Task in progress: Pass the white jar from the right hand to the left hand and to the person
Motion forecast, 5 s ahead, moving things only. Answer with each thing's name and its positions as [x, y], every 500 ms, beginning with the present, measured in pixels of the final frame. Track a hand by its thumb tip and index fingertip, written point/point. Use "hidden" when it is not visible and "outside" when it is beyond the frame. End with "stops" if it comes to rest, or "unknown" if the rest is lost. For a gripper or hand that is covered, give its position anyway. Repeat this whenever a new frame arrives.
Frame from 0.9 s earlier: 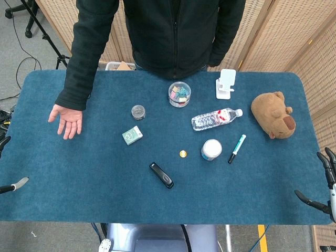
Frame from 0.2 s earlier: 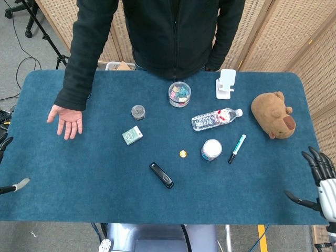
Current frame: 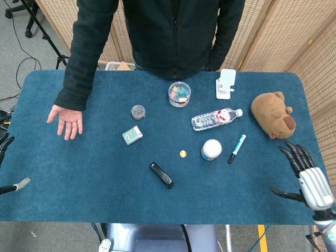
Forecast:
white jar: [212, 150] [212, 150] [212, 150] [212, 151] [207, 149] [165, 156] [137, 181] [134, 186] stops
left robot hand: [30, 178]/[14, 137] [31, 178]/[16, 137] [32, 178]/[17, 137] [33, 178]/[19, 137] [34, 178]/[19, 137] [36, 177]/[23, 136] [36, 178]/[24, 136] [39, 179]/[28, 137] [40, 180]/[30, 138] [71, 184]/[79, 145] [108, 193]/[129, 161]
right robot hand: [270, 188]/[279, 147] [231, 176]/[226, 138] [212, 166]/[202, 132] [210, 162]/[205, 139] [205, 159]/[200, 138] [167, 169]/[155, 145] [140, 193]/[124, 173] [143, 197]/[122, 175] [154, 196]/[128, 165] [231, 169]/[232, 131] [279, 191]/[294, 151]

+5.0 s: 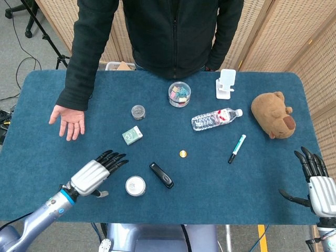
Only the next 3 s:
white jar: [135, 186] [136, 187] [132, 181] [118, 161] [84, 138] [62, 125] [60, 124]
left robot hand: [108, 193]/[129, 161] [124, 197]/[140, 173] [131, 194]/[144, 175] [119, 174]/[127, 154] [87, 151]/[91, 130] [67, 136]/[67, 105] [67, 134]/[64, 91]
right robot hand: [279, 191]/[294, 151] [281, 189]/[297, 151] [283, 188]/[301, 150] [283, 187]/[301, 150] [282, 188]/[299, 150] stops

